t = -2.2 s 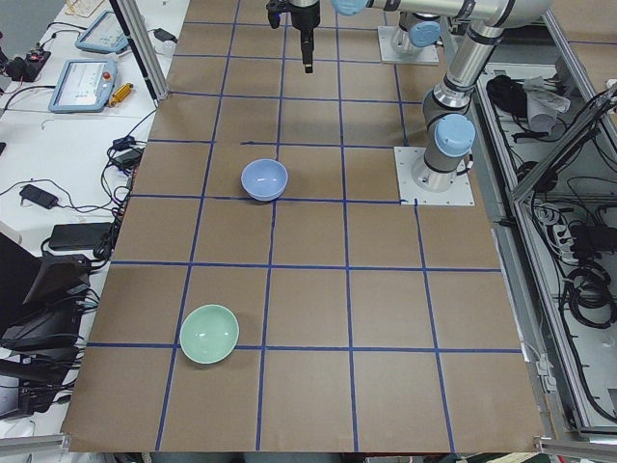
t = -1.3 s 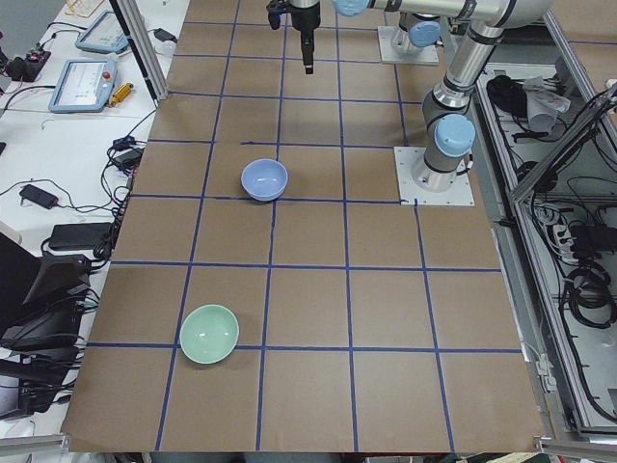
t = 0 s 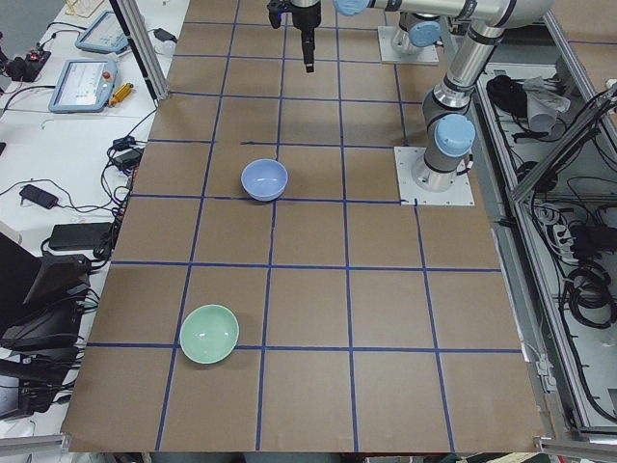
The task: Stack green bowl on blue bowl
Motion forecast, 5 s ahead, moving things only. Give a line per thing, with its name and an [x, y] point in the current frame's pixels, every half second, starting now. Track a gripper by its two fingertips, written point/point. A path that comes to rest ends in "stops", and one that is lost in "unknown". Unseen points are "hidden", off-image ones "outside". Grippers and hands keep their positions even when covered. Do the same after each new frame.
robot's left gripper: [310, 73]/[310, 54] [306, 75]/[309, 56] [291, 103]/[300, 82] [270, 150]/[290, 130] [254, 218]/[281, 200] [232, 261]/[263, 246] [223, 296]/[255, 284] [221, 319]/[254, 308] [221, 328]/[253, 318] [219, 336]/[250, 327] [219, 341]/[248, 332]

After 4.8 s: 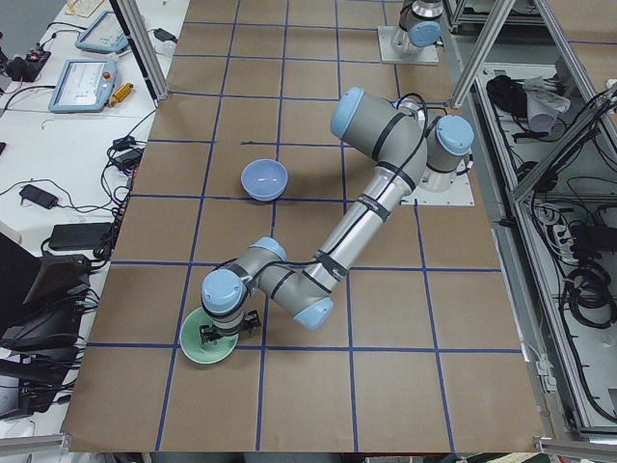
green bowl: [209, 334] [208, 337] [207, 340] [206, 337] [206, 326] [208, 284] [209, 234] [226, 184] [241, 164] [249, 163] [257, 170]
robot's left gripper: [217, 340]/[249, 331] [226, 340]/[243, 335] [233, 337]/[237, 336] [233, 337]/[237, 336] [235, 323]/[237, 323] [231, 282]/[233, 281] [233, 223]/[234, 221] [247, 171]/[248, 170] [260, 157]/[261, 155] [266, 157]/[267, 156] [272, 159]/[273, 158]

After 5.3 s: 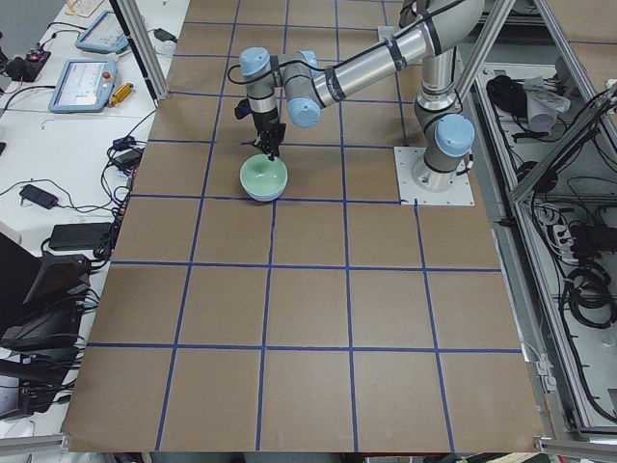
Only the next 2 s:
robot's left gripper: [273, 160]/[276, 158] [267, 152]/[281, 138] [272, 112]/[281, 95] [288, 79]/[292, 61] [296, 80]/[299, 61]

